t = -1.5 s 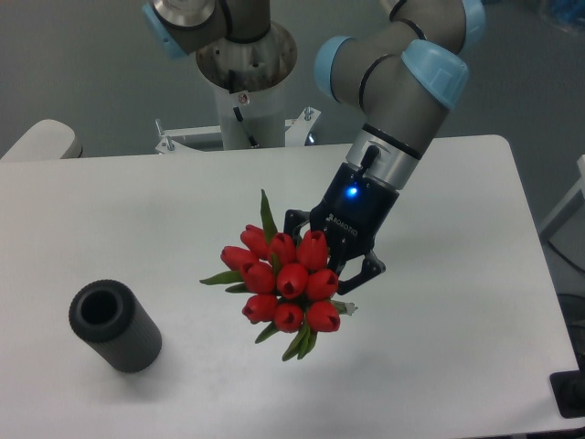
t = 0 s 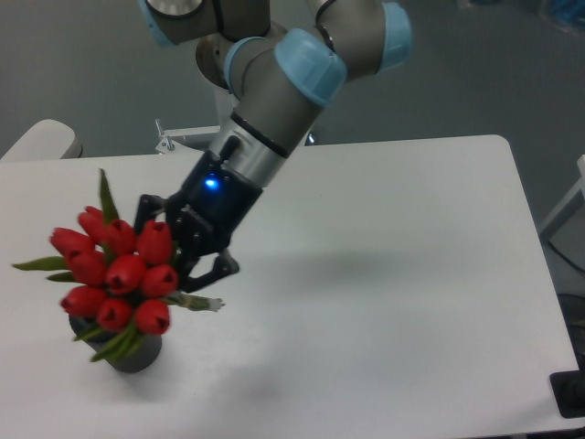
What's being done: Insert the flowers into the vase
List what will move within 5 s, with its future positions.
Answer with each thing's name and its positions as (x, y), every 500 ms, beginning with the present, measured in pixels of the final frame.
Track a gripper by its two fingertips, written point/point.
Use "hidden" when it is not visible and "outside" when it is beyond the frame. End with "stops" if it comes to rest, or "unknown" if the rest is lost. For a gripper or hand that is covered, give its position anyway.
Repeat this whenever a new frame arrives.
red tulip bouquet: (117, 274) (77, 252) (36, 229) (23, 219) (25, 221) (31, 227) (41, 244) (50, 264) (58, 276) (63, 286) (70, 298)
gripper: (153, 308)/(133, 291) (93, 289)/(75, 267) (45, 282)/(31, 258) (21, 267)/(10, 241) (24, 271)/(14, 246) (32, 275)/(23, 250) (40, 283)/(31, 260) (57, 306)/(49, 282) (71, 310)/(62, 286) (80, 315)/(68, 285) (92, 326)/(73, 278)

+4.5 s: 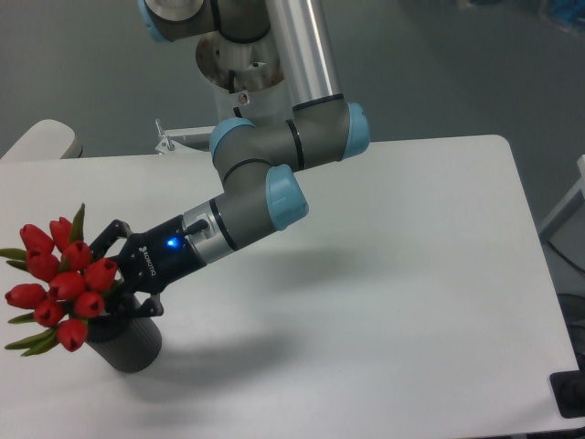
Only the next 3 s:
red tulip bouquet: (63, 286) (70, 298) (69, 306) stops
gripper: (80, 315)/(68, 285) (92, 326)/(73, 278) (111, 330)/(87, 273) (142, 326)/(115, 270) (184, 317)/(152, 264) (264, 321)/(219, 279) (392, 317)/(336, 285)

